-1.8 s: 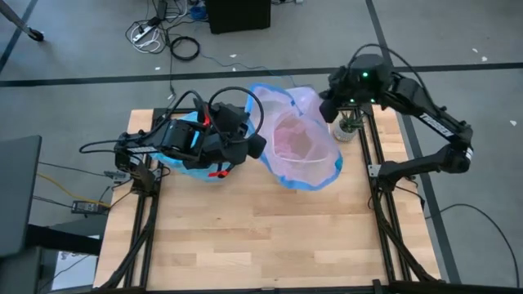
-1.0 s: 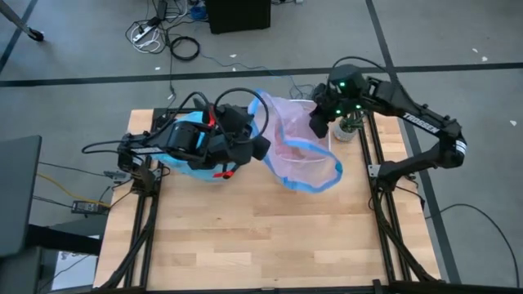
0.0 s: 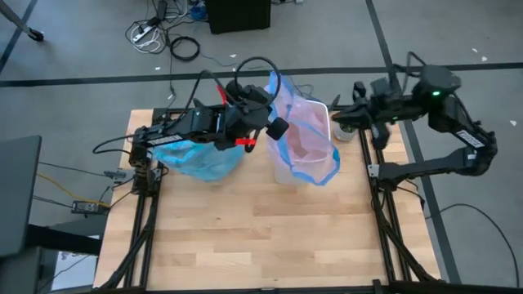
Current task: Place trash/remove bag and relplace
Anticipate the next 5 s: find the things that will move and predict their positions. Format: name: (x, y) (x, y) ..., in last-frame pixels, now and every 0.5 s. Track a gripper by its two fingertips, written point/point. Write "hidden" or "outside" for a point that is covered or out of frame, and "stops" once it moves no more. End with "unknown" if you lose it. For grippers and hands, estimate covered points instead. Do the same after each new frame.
pink trash bag with blue rim: (301, 134) (299, 132) (298, 133) (298, 134) (299, 134) (300, 125) (301, 122) (303, 127) (302, 124) (298, 118) (301, 127)
robot's left gripper: (270, 95)/(270, 95) (266, 102)/(266, 102) (269, 104)/(270, 104) (270, 106)/(270, 106) (271, 106)/(271, 106) (261, 100)/(261, 101) (265, 105)/(265, 106) (266, 120)/(266, 120) (265, 111)/(265, 112) (249, 93)/(249, 93) (256, 119)/(256, 119)
robot's right gripper: (335, 117)/(335, 117) (318, 126)/(318, 120) (305, 130)/(307, 109) (306, 113)/(308, 107) (312, 115)/(313, 112) (330, 102)/(330, 102) (331, 101)/(331, 101) (333, 116)/(333, 116) (324, 105)/(324, 105) (325, 98)/(325, 98) (329, 107)/(329, 107)

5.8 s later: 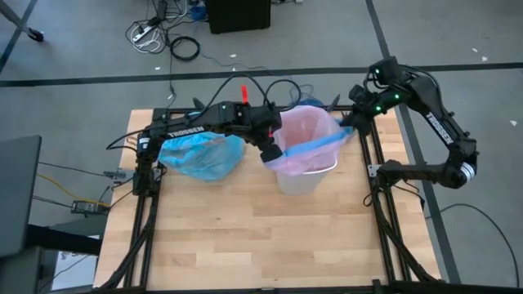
pink trash bag with blue rim: (306, 140) (308, 143) (309, 145) (308, 145) (307, 147) (306, 155) (304, 168) (302, 179) (300, 186) (302, 193) (300, 185)
white plastic bin: (305, 150) (306, 152) (306, 154) (306, 154) (306, 155) (306, 162) (305, 173) (304, 183) (302, 188) (303, 193) (300, 188)
robot's left gripper: (272, 141)/(272, 142) (272, 143)/(272, 144) (272, 145)/(273, 145) (273, 145)/(273, 145) (272, 145)/(272, 145) (274, 150)/(274, 150) (277, 157)/(277, 157) (270, 153)/(271, 153) (260, 164)/(260, 165) (263, 178)/(263, 178) (270, 173)/(270, 173)
robot's right gripper: (338, 122)/(338, 122) (347, 136)/(348, 135) (356, 144)/(356, 134) (343, 143)/(342, 132) (341, 160)/(339, 157) (344, 176)/(344, 176) (343, 198)/(343, 198) (348, 205)/(348, 205) (346, 215)/(346, 215) (344, 235)/(344, 235) (322, 216)/(322, 216)

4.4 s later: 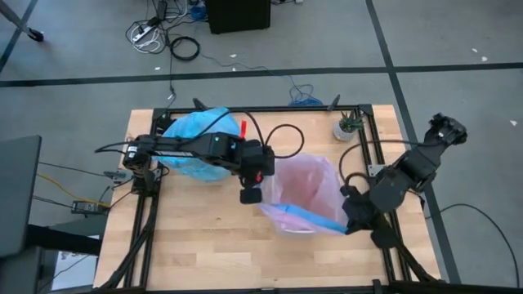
pink trash bag with blue rim: (302, 194) (301, 187) (307, 180) (318, 175) (323, 175) (320, 183) (316, 190) stops
white plastic bin: (303, 194) (300, 189) (306, 184) (316, 180) (322, 180) (319, 187) (316, 193) stops
robot's left gripper: (262, 177)/(262, 177) (268, 175)/(268, 175) (279, 170)/(279, 171) (291, 164)/(291, 165) (285, 170)/(285, 170) (281, 187)/(281, 187) (276, 186)/(276, 186) (269, 172)/(268, 174) (269, 172)/(269, 174) (266, 183)/(266, 185) (266, 185)/(265, 187)
robot's right gripper: (348, 234)/(348, 234) (324, 223)/(324, 223) (326, 220)/(326, 219) (352, 207)/(352, 193) (347, 208)/(348, 194) (339, 226)/(339, 215) (355, 231)/(356, 220) (352, 220)/(353, 210) (340, 219)/(340, 208) (316, 222)/(317, 211) (307, 214)/(307, 213)

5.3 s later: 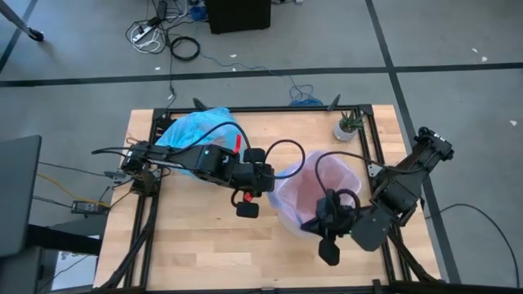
pink trash bag with blue rim: (315, 192) (316, 195) (337, 192) (339, 197) (343, 200) (347, 203) (351, 205) (353, 206) (356, 207) (350, 218) (348, 220)
white plastic bin: (316, 194) (317, 195) (337, 192) (340, 197) (344, 200) (349, 202) (353, 204) (354, 206) (357, 206) (351, 216) (349, 218)
robot's left gripper: (266, 185)/(266, 187) (266, 187)/(266, 189) (268, 187)/(268, 189) (275, 181)/(275, 184) (295, 189)/(295, 191) (305, 194)/(304, 196) (312, 189)/(312, 191) stops
robot's right gripper: (301, 227)/(301, 227) (297, 247)/(297, 247) (300, 236)/(300, 236) (308, 248)/(308, 248) (313, 262)/(314, 252) (315, 262)/(315, 251) (319, 259)/(320, 247) (326, 247)/(325, 239) (358, 244)/(358, 244) (363, 226)/(363, 226) (349, 217)/(349, 217)

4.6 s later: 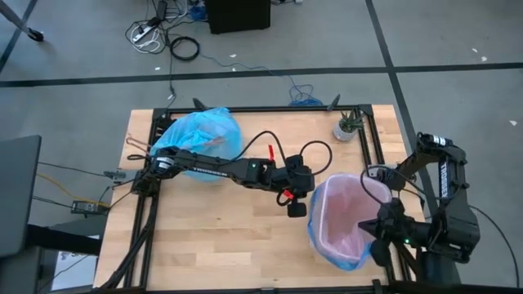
pink trash bag with blue rim: (349, 220) (348, 220) (349, 220) (349, 221) (350, 221) (349, 221) (341, 217) (323, 208) (302, 197) (289, 191) (287, 192)
white plastic bin: (350, 219) (349, 218) (350, 219) (350, 219) (351, 220) (350, 219) (342, 216) (323, 206) (302, 196) (289, 190) (288, 191)
robot's left gripper: (313, 187)/(313, 189) (312, 187)/(312, 189) (307, 189)/(307, 191) (305, 184)/(305, 186) (305, 183)/(305, 185) (305, 181)/(305, 183) (309, 182)/(309, 184) (298, 177)/(298, 179) (271, 152)/(272, 154) (256, 165)/(257, 167) (255, 171)/(255, 173)
robot's right gripper: (361, 224)/(361, 224) (347, 215)/(347, 215) (349, 233)/(349, 228) (373, 236)/(372, 229) (392, 223)/(392, 222) (391, 220)/(391, 220) (373, 219)/(373, 219) (349, 204)/(349, 204) (329, 191)/(329, 191) (316, 183)/(316, 183) (309, 187)/(309, 187)

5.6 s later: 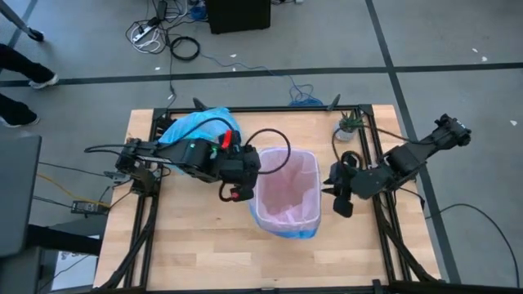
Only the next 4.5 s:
robot's left gripper: (250, 163)/(250, 165) (218, 121)/(219, 123) (193, 106)/(194, 109) (180, 114)/(182, 116) (217, 146)/(217, 148) (213, 154)/(213, 156) (221, 169)/(221, 171) (205, 162)/(205, 164) stops
robot's right gripper: (322, 191)/(322, 185) (350, 168)/(349, 161) (379, 141)/(377, 135) (392, 128)/(390, 122) (379, 135)/(379, 129) (368, 144)/(367, 138) (353, 149)/(353, 142) (354, 144)/(355, 138) (338, 159)/(338, 153) (330, 160)/(331, 155)

